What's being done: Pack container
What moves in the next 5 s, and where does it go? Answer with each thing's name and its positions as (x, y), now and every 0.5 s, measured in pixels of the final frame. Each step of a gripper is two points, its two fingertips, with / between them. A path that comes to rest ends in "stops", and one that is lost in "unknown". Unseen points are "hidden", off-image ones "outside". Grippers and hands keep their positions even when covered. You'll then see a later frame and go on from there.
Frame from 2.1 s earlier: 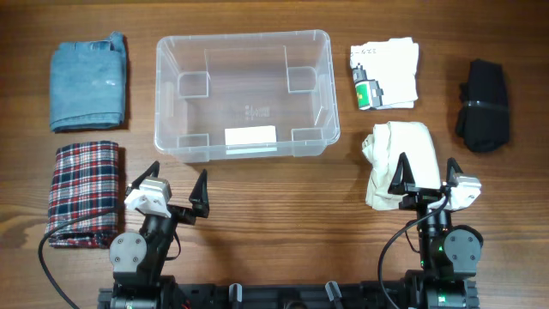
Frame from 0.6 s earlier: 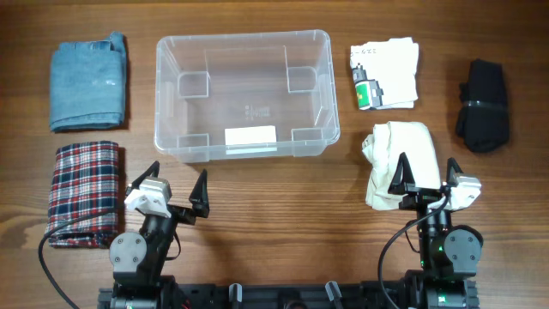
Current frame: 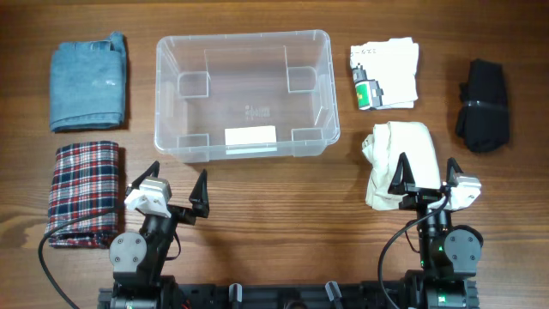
robot's left gripper: (159, 163)/(203, 170) (159, 163)/(203, 170) (159, 163)/(203, 170) (159, 163)/(203, 170) (159, 163)/(203, 170) (159, 163)/(203, 170) (159, 163)/(203, 170) (159, 163)/(203, 170) (159, 163)/(203, 170) (159, 163)/(203, 170) (151, 153)/(198, 163)

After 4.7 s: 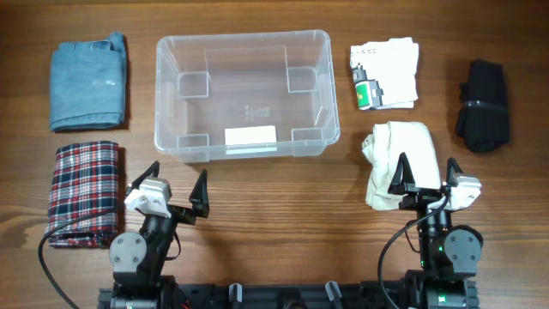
robot's left gripper: (159, 163)/(203, 170) (148, 153)/(195, 161) (155, 163)/(199, 168) stops
robot's right gripper: (404, 154)/(449, 159) (405, 154)/(449, 159) (405, 154)/(449, 159) (410, 150)/(451, 154) (453, 125)/(510, 129) (450, 54)/(501, 54) (410, 62)/(439, 68) (406, 61)/(443, 61) (396, 77)/(430, 79) (385, 84)/(418, 86) (393, 84)/(402, 85)

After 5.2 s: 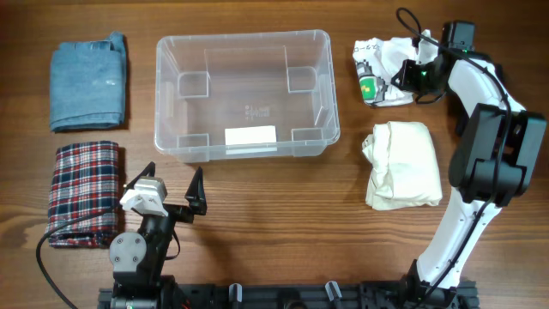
white folded shirt with green print: (385, 72) (401, 24) (311, 20) (265, 49) (219, 79) (211, 89) (213, 95) (214, 100) stops
robot's right gripper: (394, 81)/(399, 82) (415, 17)/(420, 19) (321, 17)/(327, 18) (230, 70)/(236, 71) (215, 87)/(221, 88) (209, 103)/(218, 104) (198, 99)/(228, 101) (227, 54)/(261, 63) (364, 17)/(405, 32) (484, 81)/(525, 92) (487, 112)/(518, 124)

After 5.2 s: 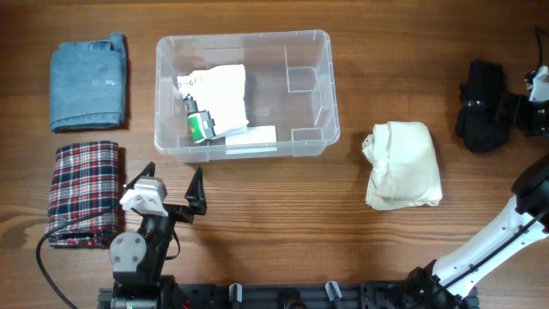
black rolled garment: (484, 106) (476, 101) (482, 73) (418, 41) (349, 43) (312, 64) (274, 84) (259, 92) (260, 92) (268, 93) (270, 94)
robot's right gripper: (483, 110)/(513, 120) (479, 108)/(492, 112) (487, 88)/(490, 91) (451, 9)/(454, 13) (309, 45)/(317, 49) (271, 84)/(278, 86) (268, 91)/(275, 92) (259, 89)/(281, 91) (263, 89)/(285, 83) (269, 76)/(295, 67) (311, 49)/(341, 42)

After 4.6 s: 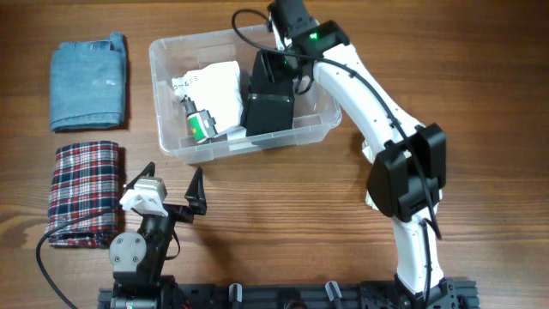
white folded shirt with green print: (209, 100) (209, 100) (209, 100) (208, 98) (211, 89) (218, 88) (224, 89) stops
black rolled garment: (270, 94) (270, 94) (270, 94) (268, 93) (268, 90) (274, 89) (280, 89) stops
clear plastic bin: (244, 91) (244, 91) (244, 91) (243, 89) (241, 84) (248, 83) (256, 83) stops
robot's right gripper: (272, 64)/(300, 56) (318, 48)/(347, 42) (316, 78)/(336, 74) (327, 79)/(328, 79) (329, 89)/(330, 89) (332, 88)/(333, 88) (340, 82)/(352, 83) (334, 21)/(353, 22) (299, 40)/(306, 40) (302, 74)/(305, 74) (297, 78)/(300, 78)

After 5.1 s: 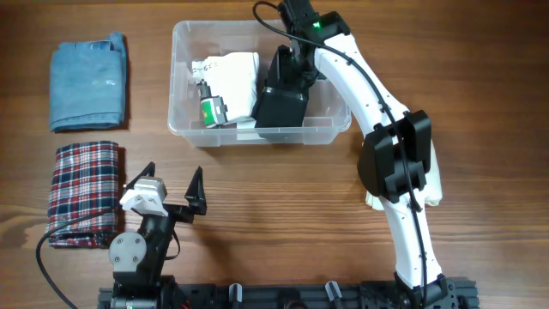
robot's right gripper: (291, 76)/(294, 76) (296, 72)/(297, 72) (308, 72)/(308, 72) (292, 74)/(293, 74) (311, 68)/(311, 68) (303, 77)/(304, 77) (295, 75)/(295, 75) (291, 73)/(294, 73) (356, 29)/(370, 30) (381, 68)/(426, 73) (403, 141)/(441, 150)

